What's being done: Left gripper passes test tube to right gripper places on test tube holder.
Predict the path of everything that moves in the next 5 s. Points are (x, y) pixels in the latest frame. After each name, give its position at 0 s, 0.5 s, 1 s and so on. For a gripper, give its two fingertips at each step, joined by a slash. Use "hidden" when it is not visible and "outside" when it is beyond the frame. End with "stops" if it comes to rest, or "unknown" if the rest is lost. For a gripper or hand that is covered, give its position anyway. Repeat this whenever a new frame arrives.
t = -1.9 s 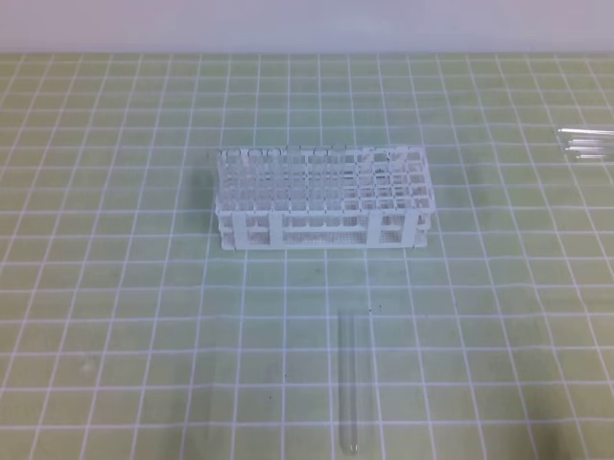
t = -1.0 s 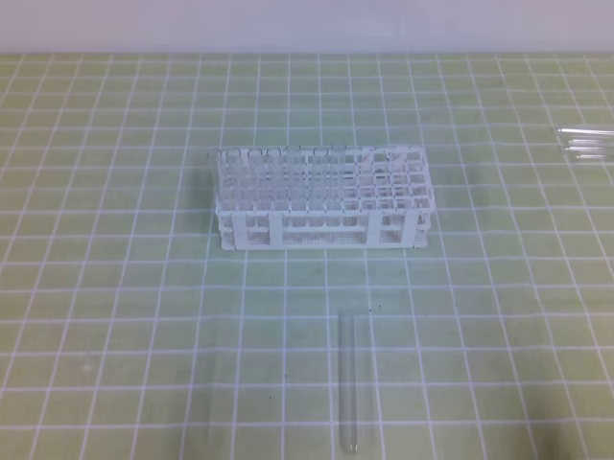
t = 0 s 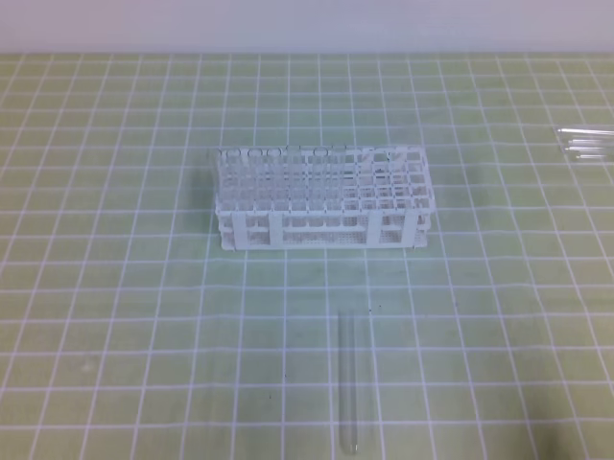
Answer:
left gripper: outside outside outside outside (59, 271)/(63, 285) (122, 291)/(129, 303) (227, 325)/(238, 334) (331, 358)/(347, 365) (338, 360)/(384, 373) (330, 363)/(391, 377) (323, 365)/(386, 379)

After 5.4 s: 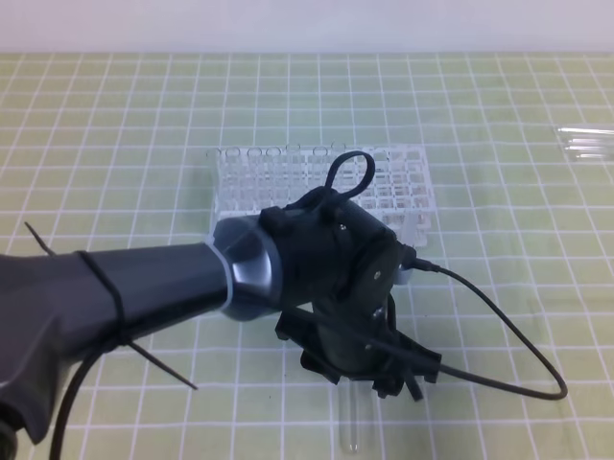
clear glass test tube: (347, 381) (347, 381) (347, 381) (347, 381) (347, 381) (348, 381) (352, 342) (361, 242) (324, 181) (278, 213) (232, 244)
left gripper: (323, 367)/(387, 380) (319, 380)/(381, 394) (321, 384)/(375, 397) (324, 387)/(369, 398) (328, 389)/(363, 399) (332, 390)/(354, 401) (334, 351)/(350, 363) (336, 254)/(352, 266) (302, 174)/(322, 185) (263, 220)/(284, 232) (224, 265)/(247, 279)

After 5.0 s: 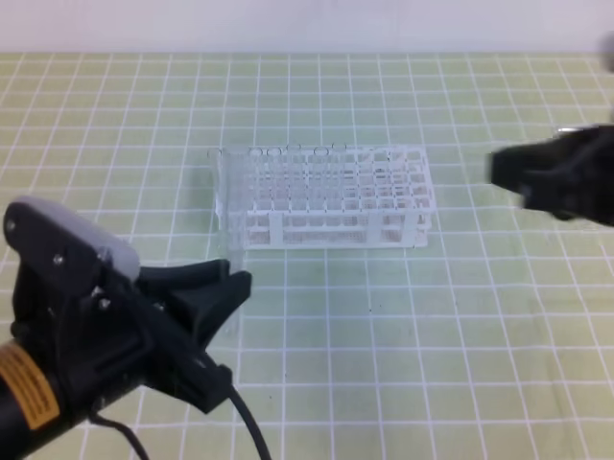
clear glass test tube: (232, 244) (178, 196) (179, 191) (198, 185) (216, 180) (234, 174) (235, 173) (235, 171) (235, 167) stops
left gripper: (224, 265)/(247, 279) (179, 219)/(203, 228) (181, 214)/(205, 223) (198, 207)/(222, 218) (215, 201)/(238, 212) (232, 195)/(254, 206) (232, 194)/(254, 205) (232, 192)/(254, 204) (232, 189)/(254, 201) stops
right gripper: (492, 172)/(496, 156) (363, 94)/(372, 82) (425, 147)/(438, 134) (358, 141)/(389, 117) (290, 136)/(340, 100) (223, 131)/(291, 83) (200, 122)/(268, 77) (187, 115)/(254, 73) (187, 109)/(251, 72) (187, 103)/(248, 71) (191, 99)/(243, 73)

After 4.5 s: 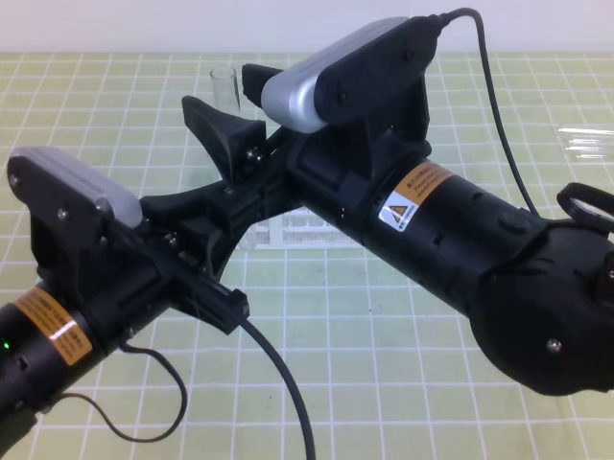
clear glass test tube: (235, 164) (237, 163) (239, 162) (240, 162) (240, 160) (246, 155) (254, 149) (276, 146) (275, 149) (311, 133) (346, 117)
left gripper: (231, 186)/(253, 197) (231, 186)/(253, 197) (231, 185)/(253, 197) (231, 185)/(253, 197) (230, 183)/(255, 199) (223, 181)/(261, 204) (214, 178)/(263, 213) (104, 206)/(121, 222) outside outside (63, 397)/(80, 413)
right gripper: (187, 103)/(248, 71) (191, 99)/(243, 73) (194, 95)/(239, 75) (197, 91)/(237, 77) (196, 90)/(235, 77) (203, 82)/(237, 70) (214, 77)/(243, 63) (240, 76)/(269, 65) (239, 78)/(268, 67) (276, 62)/(305, 51) (313, 46)/(342, 35)

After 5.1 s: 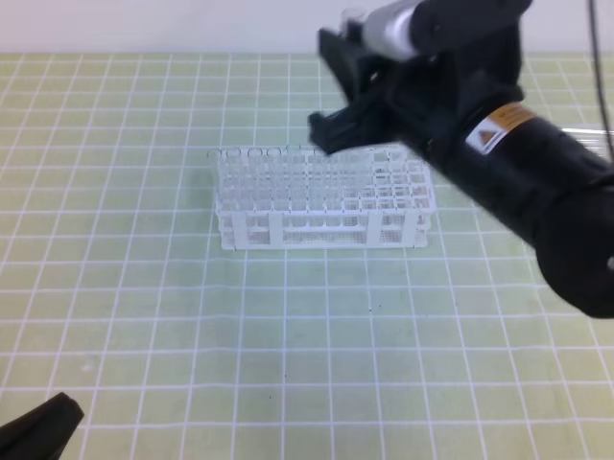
clear glass test tube: (357, 106) (382, 119) (383, 128) (362, 133) (362, 142) (357, 146) (354, 144) (352, 149) (354, 154) (356, 155) (353, 160)
right gripper: (323, 35)/(352, 26) (358, 52)/(385, 44) (364, 65)/(389, 58) (346, 74)/(368, 67) (347, 81)/(369, 75) (342, 90)/(365, 84) (338, 85)/(360, 80) (336, 91)/(356, 86) (340, 96)/(360, 91) (343, 98)/(363, 93) (339, 105)/(359, 100)

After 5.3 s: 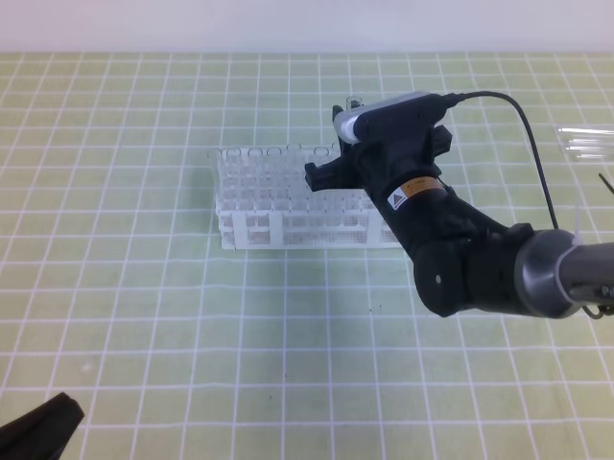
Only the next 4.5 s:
clear glass test tube: (351, 163) (352, 192) stops
right gripper: (337, 109)/(357, 104) (341, 104)/(372, 96) (365, 89)/(398, 78) (389, 73)/(424, 61) (447, 128)/(459, 119) (533, 270)/(546, 256) outside outside outside outside

